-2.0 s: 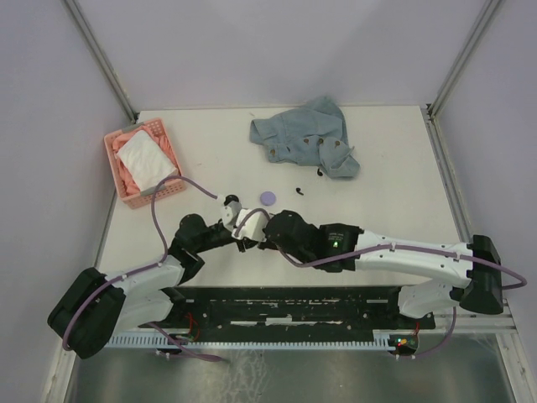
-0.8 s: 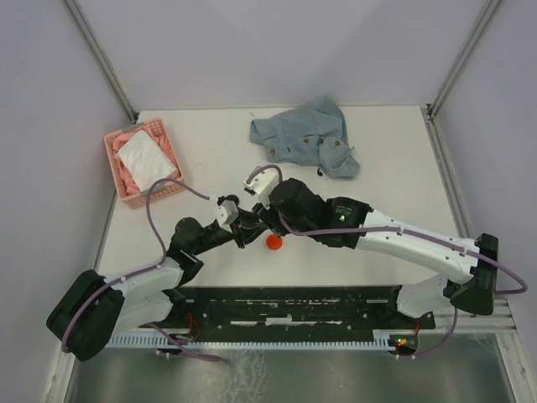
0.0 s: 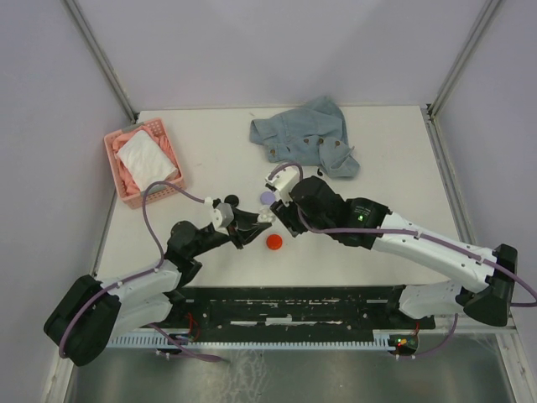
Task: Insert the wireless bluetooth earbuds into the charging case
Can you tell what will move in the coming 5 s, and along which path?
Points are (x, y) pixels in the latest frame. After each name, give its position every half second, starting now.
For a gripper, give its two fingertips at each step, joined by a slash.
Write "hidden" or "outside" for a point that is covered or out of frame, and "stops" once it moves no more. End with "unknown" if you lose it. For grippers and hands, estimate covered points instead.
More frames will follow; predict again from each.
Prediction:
white charging case: (266, 216) hidden hidden (268, 227) (268, 228) (270, 227) (271, 224) (271, 221) stops
robot's left gripper: (268, 216)/(271, 222) (269, 218)/(271, 223) (271, 222)/(273, 227) (273, 225)/(275, 231) (276, 229)/(277, 235) (277, 228)/(278, 234) (277, 220)/(279, 225) (270, 220)/(273, 221) (267, 223)/(271, 223) (262, 220)/(279, 217) (219, 214)/(243, 210)
robot's right gripper: (282, 219)/(293, 206) (274, 223)/(285, 209) (267, 225)/(279, 210) (265, 228)/(280, 207) (272, 241)/(281, 214) (272, 249)/(276, 225) (281, 240)/(291, 215) (303, 225)/(326, 211) (308, 223)/(333, 213) (310, 219)/(336, 210) (311, 219)/(338, 210)

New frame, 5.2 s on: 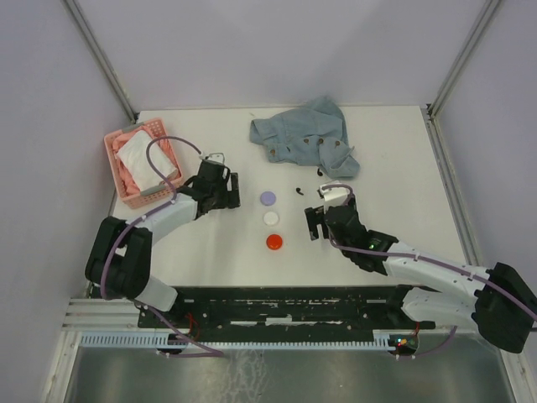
black charging case: hidden hidden hidden hidden hidden hidden hidden hidden (259, 202) (264, 211) (267, 212)
robot's left gripper: (212, 202)/(235, 200) (219, 200)/(239, 203) (230, 204)/(246, 208) (232, 200)/(247, 205) (233, 201)/(245, 204) (233, 199)/(247, 203) (233, 202)/(246, 206) (240, 209)/(253, 214) (253, 201)/(265, 209) (262, 206)/(272, 219) (264, 206)/(274, 219)
robot's right gripper: (311, 220)/(337, 210) (311, 223)/(336, 213) (311, 223)/(336, 214) (311, 224)/(336, 214) (311, 224)/(336, 214) (311, 224)/(336, 214) (311, 223)/(336, 214) (304, 226)/(328, 215) (288, 211)/(311, 199) (271, 208)/(287, 198) (266, 217)/(276, 210)

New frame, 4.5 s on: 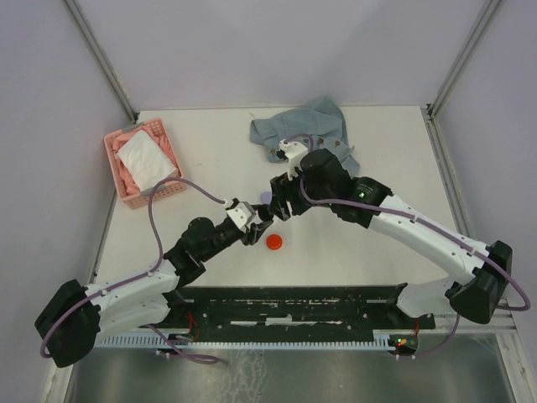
black charging case: (264, 212) (267, 212) (268, 212) (278, 223) (282, 230) (282, 231) (281, 231) stops
robot's left gripper: (262, 207)/(272, 219) (265, 205)/(274, 219) (266, 206)/(278, 225) (271, 213)/(279, 236) (281, 227)/(282, 243) (285, 232)/(284, 241) (285, 232)/(285, 240) (285, 230)/(285, 236) (279, 226)/(280, 231) (279, 226)/(280, 232) (279, 230)/(280, 235)
robot's right gripper: (269, 208)/(285, 198) (266, 217)/(275, 211) (269, 217)/(273, 214) (283, 225)/(286, 220) (287, 235)/(287, 229) (287, 235)/(287, 230) (286, 236)/(286, 230) (286, 235)/(286, 227) (282, 233)/(285, 215) (281, 229)/(285, 210) (284, 223)/(289, 203)

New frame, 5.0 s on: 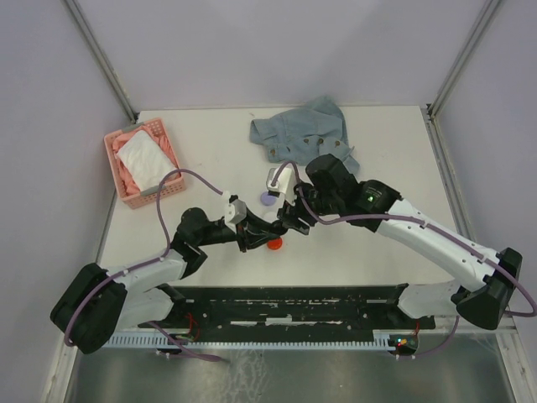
black charging case: (279, 228) (279, 228) (276, 227) (279, 228) (278, 226) (266, 212) (254, 198) (254, 198) (255, 198) (255, 201) (253, 204)
robot's left gripper: (279, 230)/(280, 235) (278, 228)/(279, 233) (279, 227)/(279, 232) (279, 229)/(280, 235) (279, 231)/(280, 236) (257, 206)/(260, 209) (255, 204)/(258, 206) (255, 204)/(258, 207) (257, 204)/(260, 207) (256, 208)/(259, 212) (255, 210)/(257, 214)
robot's right gripper: (283, 224)/(289, 203) (283, 225)/(289, 202) (280, 230)/(285, 208) (282, 227)/(289, 205) (286, 220)/(295, 197) (290, 205)/(304, 191) (294, 188)/(302, 182) (295, 191)/(301, 187) (298, 192)/(300, 190) (302, 199)/(304, 198) (292, 188)/(295, 187)

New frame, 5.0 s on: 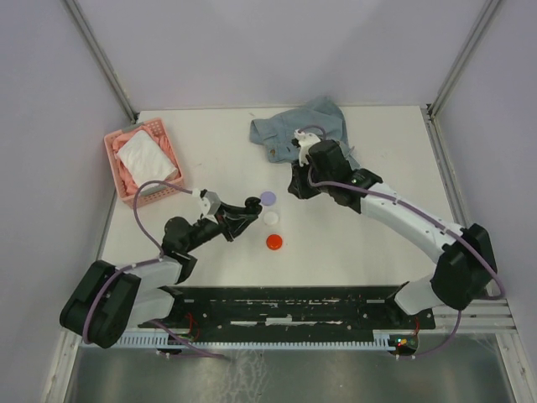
black charging case: (253, 205) (250, 206) (248, 206) stops
black earbud: hidden (268, 200) (253, 203) (249, 206) (248, 207) (249, 207) (248, 207) hidden hidden hidden hidden
robot's right gripper: (291, 188)/(293, 187) (269, 198)/(271, 197) (253, 200)/(255, 198) (249, 204)/(251, 202) (248, 205)/(250, 203) (251, 205)/(253, 204) (247, 207)/(249, 206) (246, 206)/(248, 205) (245, 208)/(250, 205) (251, 211)/(264, 204) (254, 200)/(266, 192)

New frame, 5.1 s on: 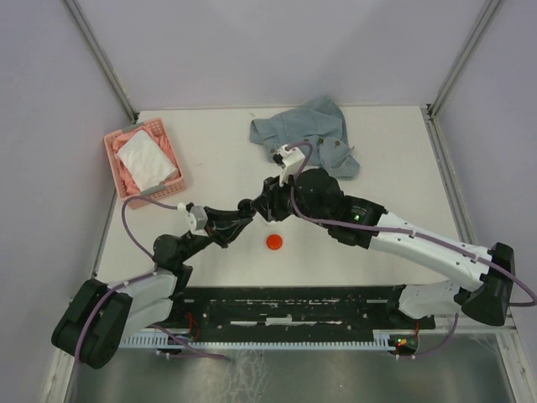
robot's left gripper: (249, 212)/(252, 216) (253, 215)/(255, 220) stops
robot's right gripper: (252, 202)/(261, 197) (254, 216)/(260, 213) (249, 216)/(255, 212) (254, 217)/(262, 212) (252, 218)/(258, 213) (253, 216)/(256, 214) (255, 212)/(258, 210) (252, 214)/(255, 211) (251, 214)/(253, 212) (252, 216)/(254, 214) (248, 221)/(257, 213)

